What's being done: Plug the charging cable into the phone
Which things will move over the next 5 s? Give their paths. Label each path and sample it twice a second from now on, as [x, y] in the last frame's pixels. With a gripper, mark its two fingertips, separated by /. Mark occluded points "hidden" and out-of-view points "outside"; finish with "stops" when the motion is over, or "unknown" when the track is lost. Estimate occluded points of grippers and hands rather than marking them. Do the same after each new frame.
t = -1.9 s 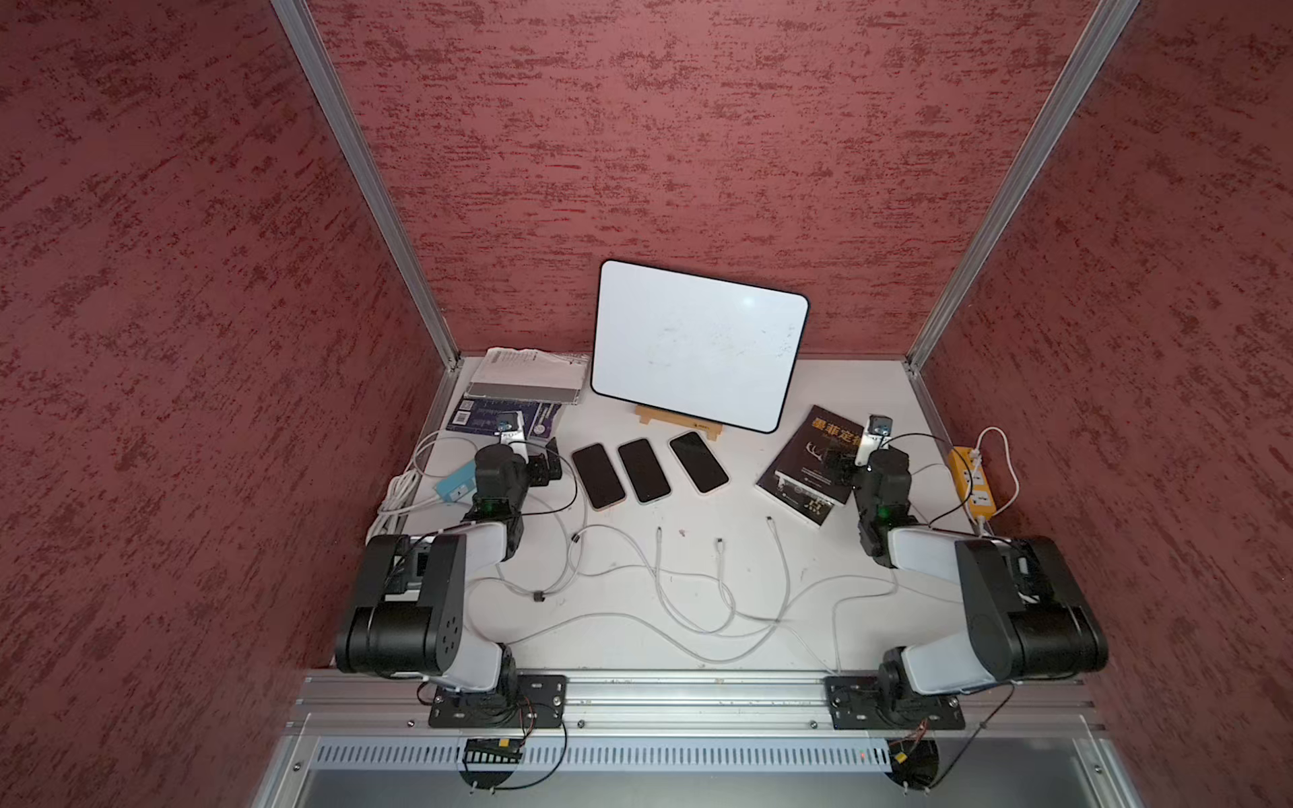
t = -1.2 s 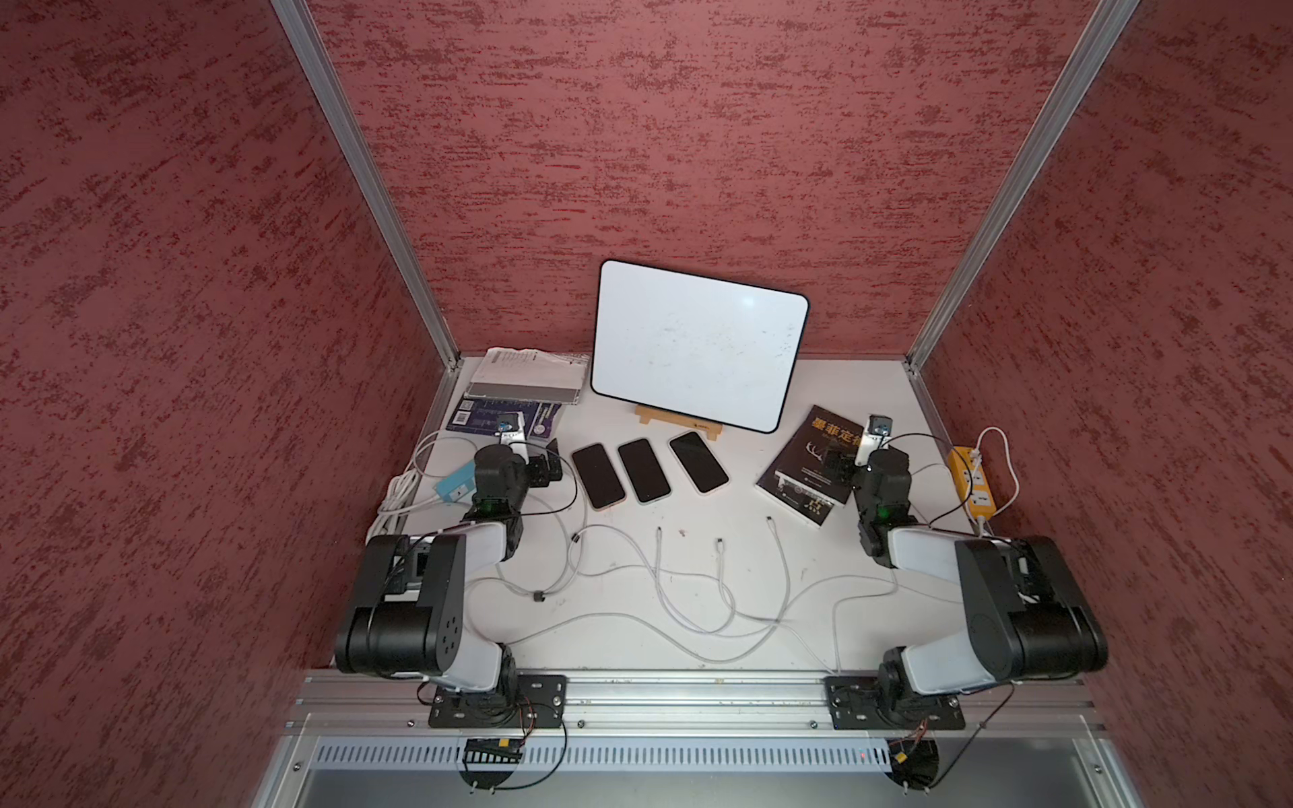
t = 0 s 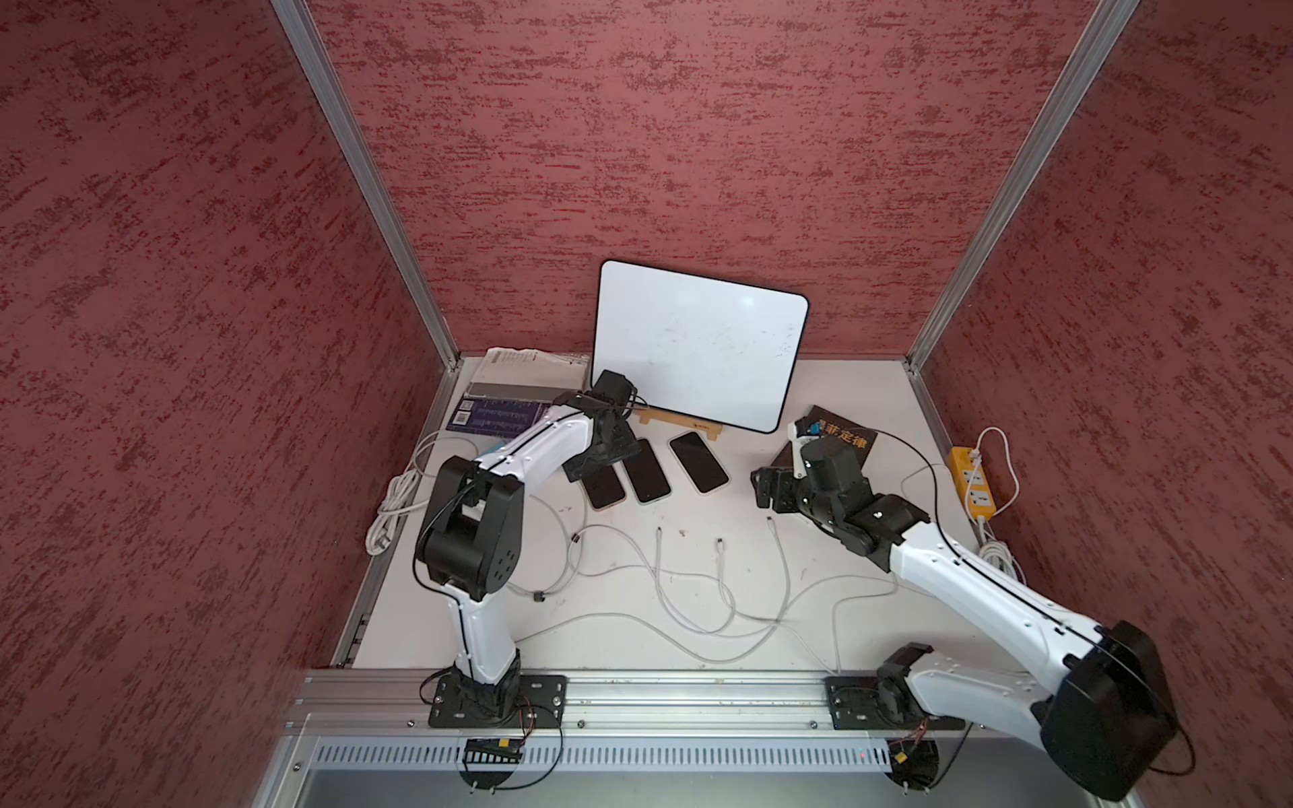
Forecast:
robot's left gripper: [580, 470]/[623, 451] [579, 476]/[620, 458] [575, 484]/[615, 465] [573, 463]/[614, 443] [566, 456]/[603, 436] [568, 467]/[607, 448] [564, 469]/[604, 449] [564, 469]/[603, 449] [568, 482]/[608, 463] [577, 490]/[615, 473] [580, 489]/[612, 474]
robot's right gripper: [752, 477]/[795, 475] [747, 504]/[789, 499] [743, 509]/[785, 504] [742, 509]/[784, 504] [741, 509]/[783, 503] [739, 511]/[781, 505] [739, 511]/[781, 505] [739, 512]/[781, 506] [738, 516]/[780, 509] [737, 517]/[780, 510] [717, 528]/[754, 519]

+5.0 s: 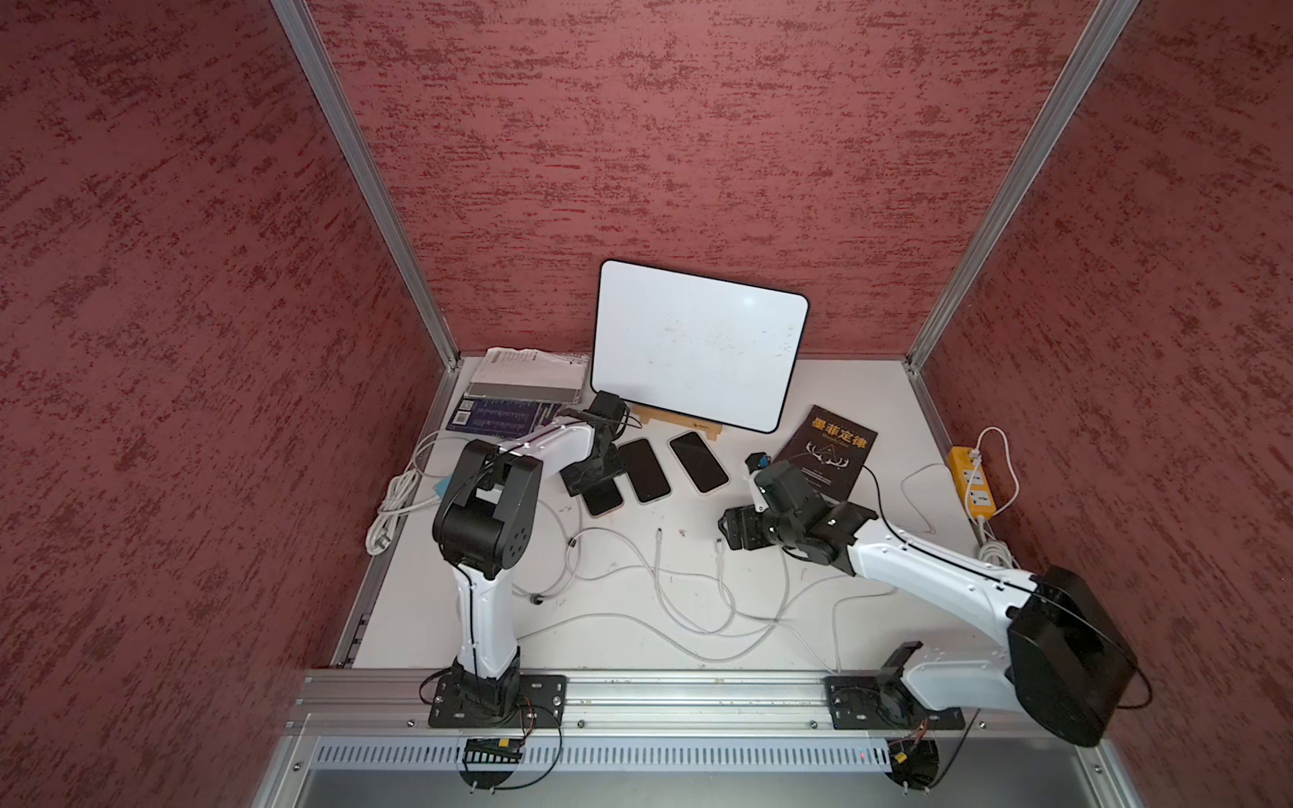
robot's right gripper: [717, 528]/[754, 519] [654, 562]/[690, 545] [649, 556]/[671, 549] [644, 544]/[661, 539] [651, 541]/[662, 538] [654, 539]/[659, 537] [653, 537]/[656, 536] [630, 548]/[632, 547] [620, 545]/[621, 544] [620, 542]/[622, 541] [618, 535]/[620, 534]

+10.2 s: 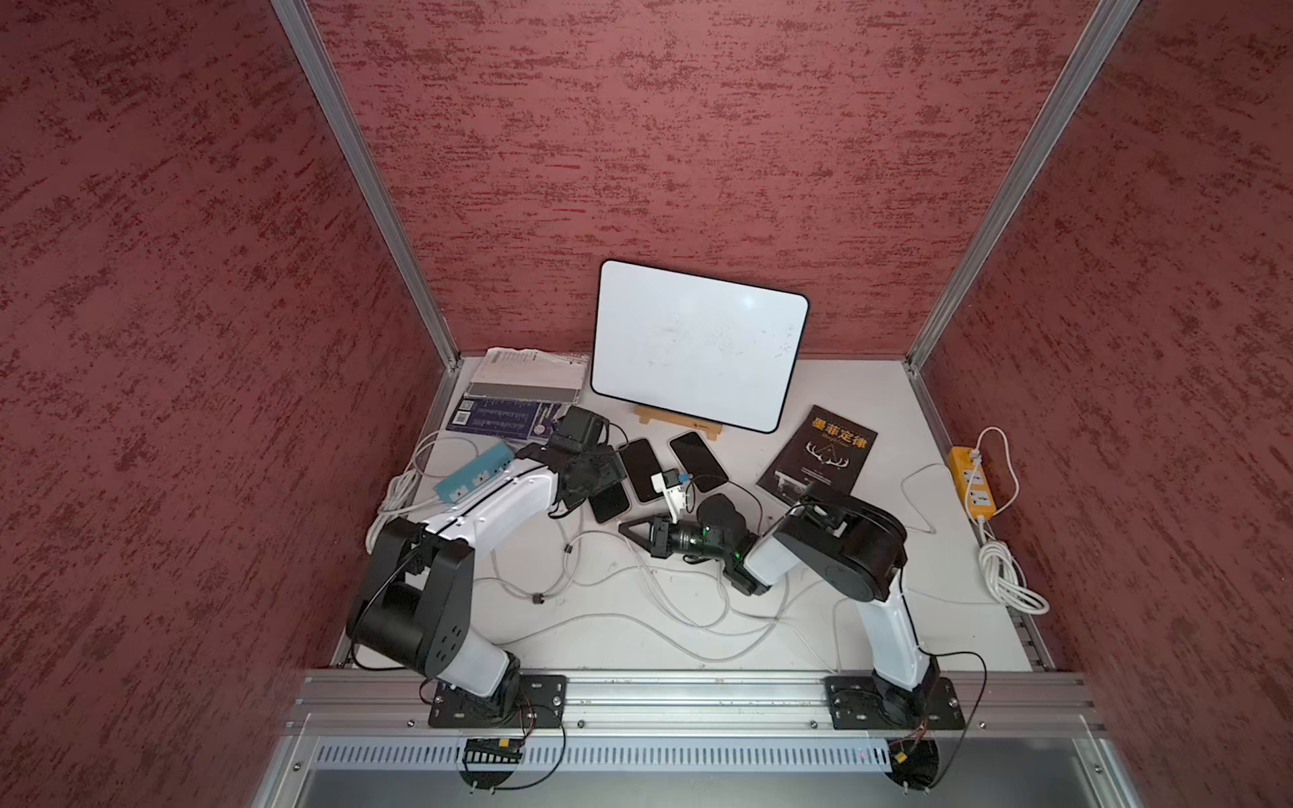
robot's left gripper: [586, 489]/[619, 471] [586, 487]/[618, 469] [584, 486]/[617, 467] [581, 480]/[614, 462] [581, 479]/[614, 461] [584, 493]/[617, 475] [574, 484]/[605, 467] [554, 491]/[596, 473] [601, 447]/[645, 430] [625, 458]/[666, 443] [617, 471]/[658, 458]
robot's right gripper: [621, 526]/[622, 525] [620, 522]/[621, 522] [619, 520]/[620, 520] [614, 510]/[615, 510] [608, 502]/[614, 503] [637, 519]/[651, 518] [653, 513]/[672, 508] [659, 513]/[678, 508] [679, 504]/[706, 499] [684, 500]/[716, 496] [685, 501]/[716, 497]

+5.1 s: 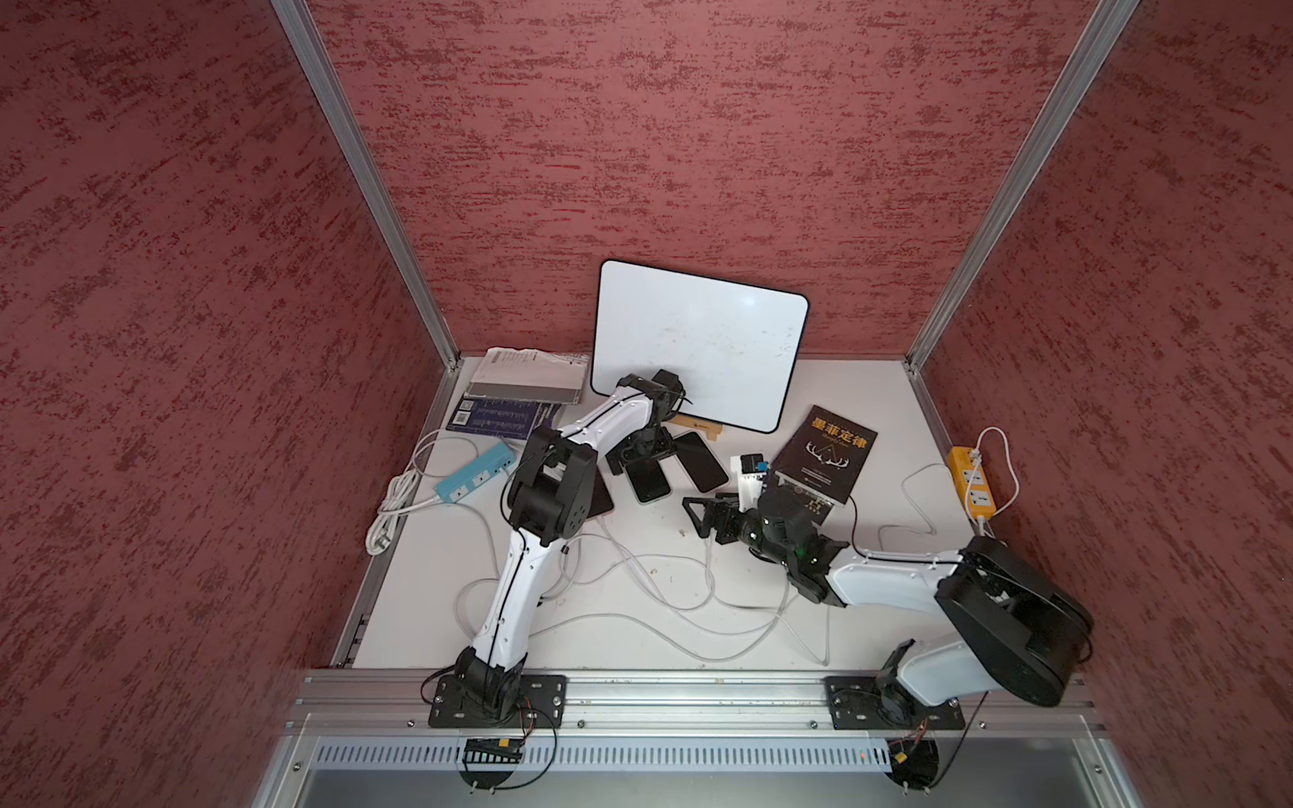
robot's right gripper: [685, 501]/[716, 497] [686, 504]/[717, 501] [707, 531]/[733, 533] [694, 539]/[712, 541] [699, 544]/[707, 545] [695, 547]/[699, 547] [655, 555]/[656, 553] [640, 554]/[642, 552] [637, 533]/[639, 531] [640, 522]/[641, 521] [642, 519]/[644, 519]

